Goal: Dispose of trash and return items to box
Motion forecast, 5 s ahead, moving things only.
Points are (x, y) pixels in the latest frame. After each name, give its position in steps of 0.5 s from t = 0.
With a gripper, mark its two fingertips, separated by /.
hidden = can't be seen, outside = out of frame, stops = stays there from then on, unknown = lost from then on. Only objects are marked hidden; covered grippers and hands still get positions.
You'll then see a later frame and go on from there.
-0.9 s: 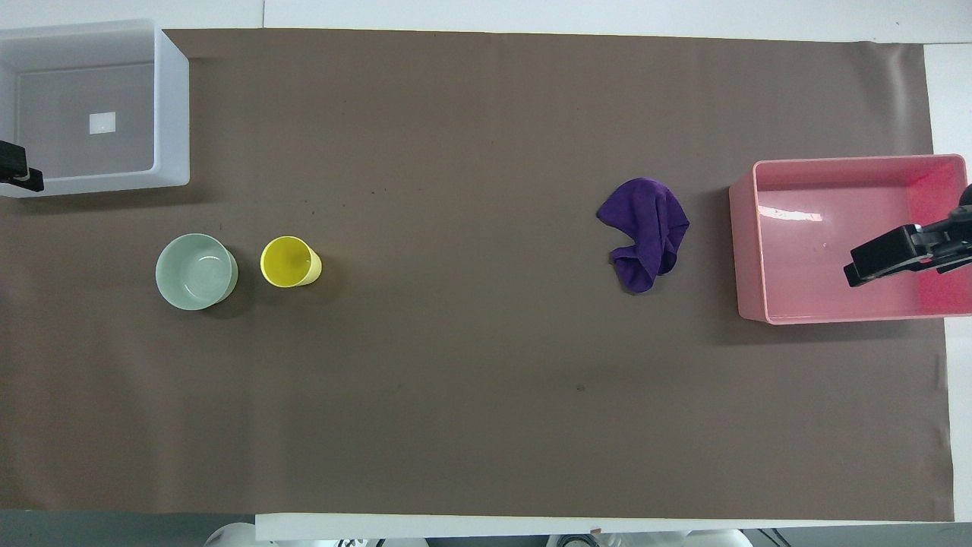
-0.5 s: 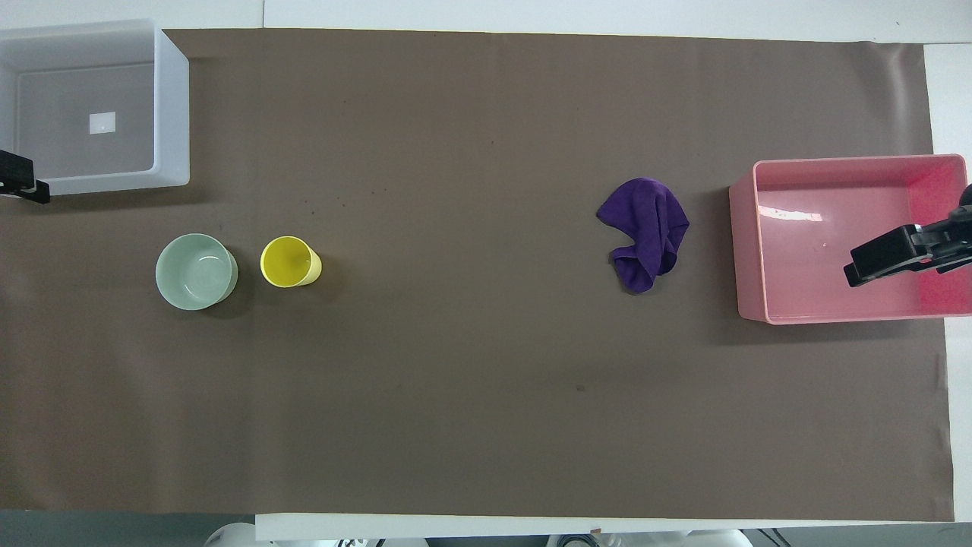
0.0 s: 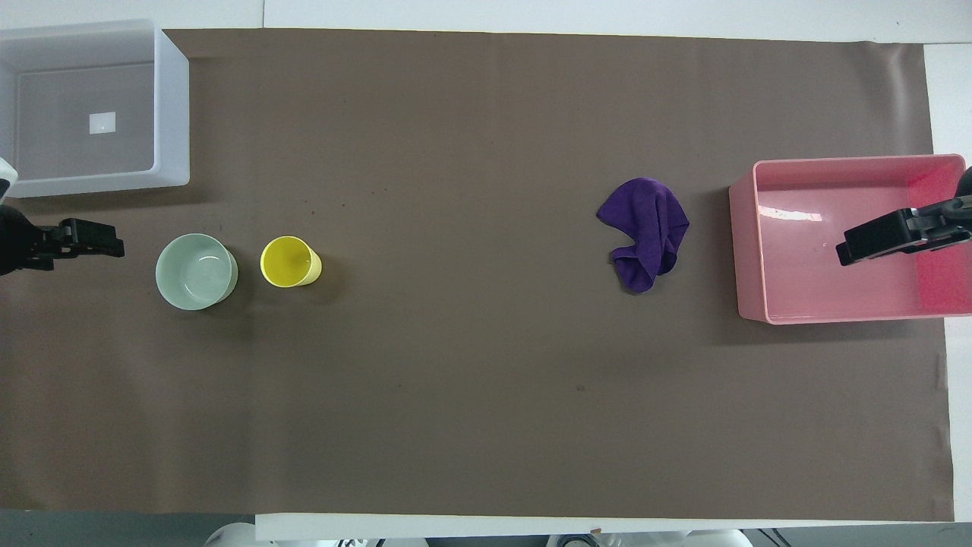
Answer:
pale green bowl: (196, 272) (196, 272) (196, 272) (203, 270) (179, 243) (128, 153) (100, 106) stops
purple cloth: (644, 231) (644, 231) (644, 231) (644, 230) (661, 224) (735, 208) (821, 216) (848, 240) (819, 248) (807, 250) (806, 251)
robot's left gripper: (112, 246)/(44, 258) (167, 283)/(109, 294) (183, 276)/(137, 285) (172, 277)/(170, 277) (126, 253)/(124, 254) (59, 158)/(58, 159) (65, 111)/(63, 112) (69, 107)/(53, 114) (32, 112)/outside (198, 229)/(135, 247) (276, 272)/(220, 287)
robot's right gripper: (926, 242)/(844, 255) (762, 211)/(694, 224) (697, 223)/(642, 233) (666, 235)/(637, 240) (660, 229)/(654, 230) (732, 207)/(725, 208) (851, 222)/(844, 222) (870, 252)/(863, 252) (836, 256)/(828, 256) (836, 255)/(809, 254) (872, 237)/(814, 238)

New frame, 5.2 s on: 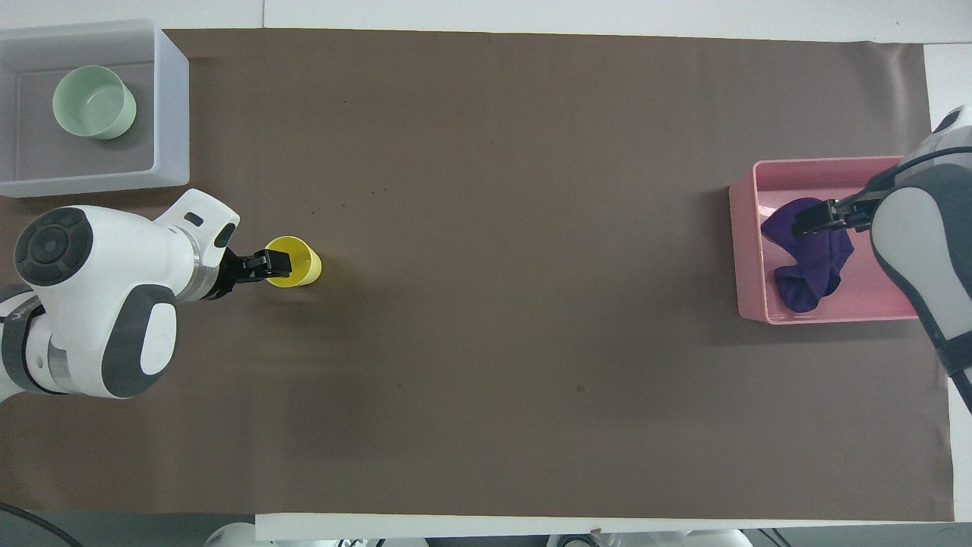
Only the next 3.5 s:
yellow cup: (290, 261) (284, 250) (206, 176) (38, 102) (56, 81) (70, 94) (74, 105) (74, 105)
robot's left gripper: (280, 268)/(228, 282) (270, 264)/(253, 270) (173, 176)/(172, 177) outside (20, 82)/(19, 83) (56, 100)/(37, 109) (31, 100)/outside (31, 185)/outside
robot's right gripper: (853, 226)/(795, 232) (818, 210)/(755, 222) (886, 224)/(813, 238) (912, 242)/(834, 258) stops

